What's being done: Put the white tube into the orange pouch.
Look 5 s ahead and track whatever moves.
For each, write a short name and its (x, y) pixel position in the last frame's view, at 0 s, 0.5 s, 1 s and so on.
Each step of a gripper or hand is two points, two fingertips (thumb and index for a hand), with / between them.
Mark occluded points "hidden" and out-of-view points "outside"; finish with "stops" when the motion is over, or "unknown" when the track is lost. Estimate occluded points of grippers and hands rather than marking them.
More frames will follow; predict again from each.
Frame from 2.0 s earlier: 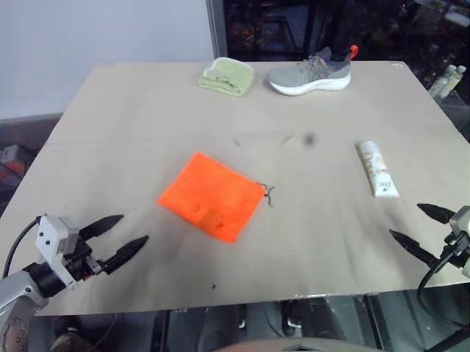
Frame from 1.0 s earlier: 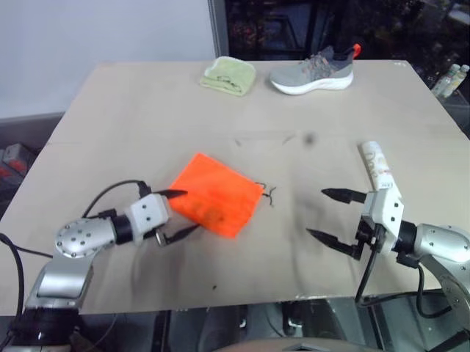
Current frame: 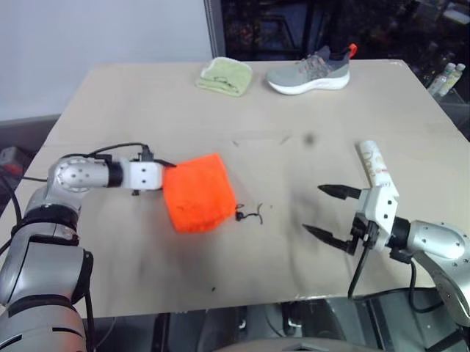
orange drawstring pouch: (198, 193) (197, 194) (199, 194) (198, 197) (197, 202) (196, 200) (198, 197) (199, 196) (201, 194) (203, 191) (205, 188)
left gripper: (177, 166)/(173, 187) (156, 192)/(156, 222) (206, 191)/(210, 225) (206, 179)/(207, 208) (208, 166)/(205, 189) (207, 166)/(205, 196) (201, 205)/(204, 240) (188, 206)/(195, 239) (192, 202)/(200, 233) (195, 196)/(202, 225) (197, 190)/(204, 216)
right gripper: (317, 187)/(302, 224) (314, 187)/(298, 224) (312, 186)/(297, 222) (314, 187)/(296, 223) (314, 188)/(295, 222) (317, 188)/(296, 222) (303, 197)/(290, 239) (298, 198)/(288, 244) (309, 198)/(297, 242) (328, 200)/(313, 240) (346, 201)/(328, 238)

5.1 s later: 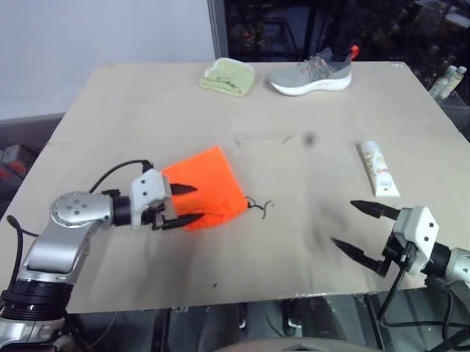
orange drawstring pouch: (205, 188) (205, 187) (204, 186) (207, 180) (222, 164) (246, 154) (249, 166) (253, 173) (254, 176) (250, 174) (248, 164)
white tube: (379, 169) (379, 169) (379, 169) (378, 169) (379, 169) (364, 170) (307, 181) (280, 192) (271, 184) (260, 176) (252, 168)
left gripper: (198, 189)/(205, 214) (207, 188)/(212, 206) (214, 189)/(218, 199) (217, 171)/(219, 175) (229, 132)/(232, 139) (248, 119)/(251, 125) (255, 136)/(258, 141) (267, 149)/(269, 155) (273, 171)/(276, 178) (278, 174)/(281, 181) (271, 133)/(273, 136)
right gripper: (350, 202)/(331, 238) (349, 201)/(330, 237) (349, 200)/(330, 237) (361, 182)/(338, 215) (385, 155)/(360, 171) (370, 170)/(358, 180) (322, 182)/(307, 192) (294, 192)/(281, 202) (288, 185)/(279, 194) (284, 174)/(277, 183) (303, 158)/(283, 170)

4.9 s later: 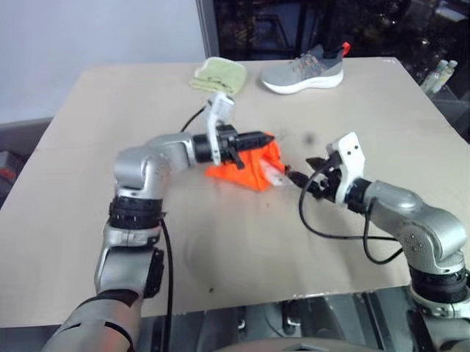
orange drawstring pouch: (248, 165) (248, 158) (252, 159) (243, 157) (242, 158) (241, 158) (243, 163) (251, 179) (253, 182) stops
white tube: (253, 169) (248, 163) (252, 165) (242, 166) (237, 167) (236, 167) (239, 171) (252, 181) (255, 184) stops
left gripper: (272, 135)/(275, 138) (266, 126)/(269, 129) (255, 119)/(258, 122) (247, 119)/(250, 121) (245, 119)/(248, 121) (244, 118)/(247, 121) (246, 128)/(248, 133) (263, 162)/(263, 177) (285, 161)/(283, 178) (295, 161)/(291, 178) (295, 162)/(289, 172)
right gripper: (305, 159)/(285, 172) (295, 154)/(276, 164) (293, 156)/(277, 173) (275, 164)/(263, 183) (258, 173)/(251, 190) (255, 179)/(252, 185) (263, 170)/(261, 175) (280, 165)/(280, 170) (283, 170)/(283, 175) (287, 163)/(287, 168) (286, 166)/(285, 171)

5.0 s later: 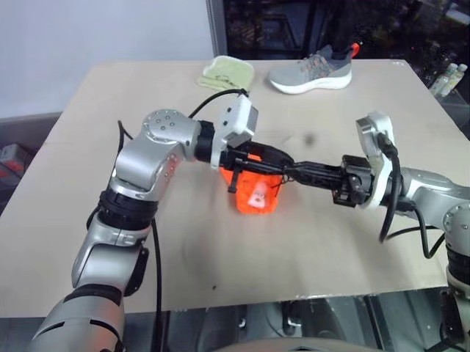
orange drawstring pouch: (252, 183) (258, 175) (238, 122) (231, 110) (234, 126) stops
white tube: (258, 185) (258, 177) (238, 122) (231, 110) (232, 126) stops
left gripper: (295, 162)/(289, 172) (272, 179)/(272, 186) (224, 88)/(223, 94) (231, 57)/(231, 63) (282, 114)/(287, 126) (249, 144)/(262, 166) (203, 143)/(219, 160) (206, 161)/(215, 172) (210, 176)/(212, 178) (216, 167)/(217, 170) (219, 161)/(220, 165)
right gripper: (286, 166)/(285, 171) (297, 121)/(296, 127) outside outside (335, 96)/(323, 103) (318, 144)/(298, 157) (286, 164)/(271, 180) (272, 166)/(257, 182) (261, 166)/(246, 183) (238, 157)/(229, 178) (220, 152)/(214, 177)
human hand: outside outside outside outside outside (454, 116)/(452, 122) (448, 114)/(448, 119) (453, 110)/(450, 115) (457, 106)/(452, 112) (463, 100)/(457, 104) outside

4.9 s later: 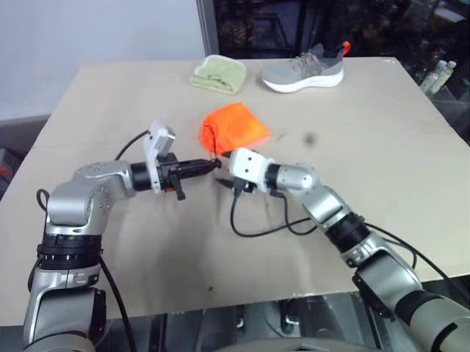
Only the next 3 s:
orange drawstring pouch: (233, 128) (233, 128) (233, 128) (233, 128) (236, 129) (243, 132) (251, 136)
white tube: (231, 127) (231, 127) (231, 127) (231, 127) (234, 128) (242, 132) (250, 136)
left gripper: (219, 161)/(220, 165) (219, 159)/(220, 163) (218, 158)/(219, 162) (218, 157)/(219, 162) (221, 142)/(223, 147) (230, 106)/(231, 111) (238, 70)/(240, 75)
right gripper: (221, 154)/(214, 179) (217, 145)/(211, 170) (216, 151)/(214, 165) (217, 151)/(217, 161) (227, 150)/(225, 160) (248, 149)/(242, 161) (269, 147)/(259, 161)

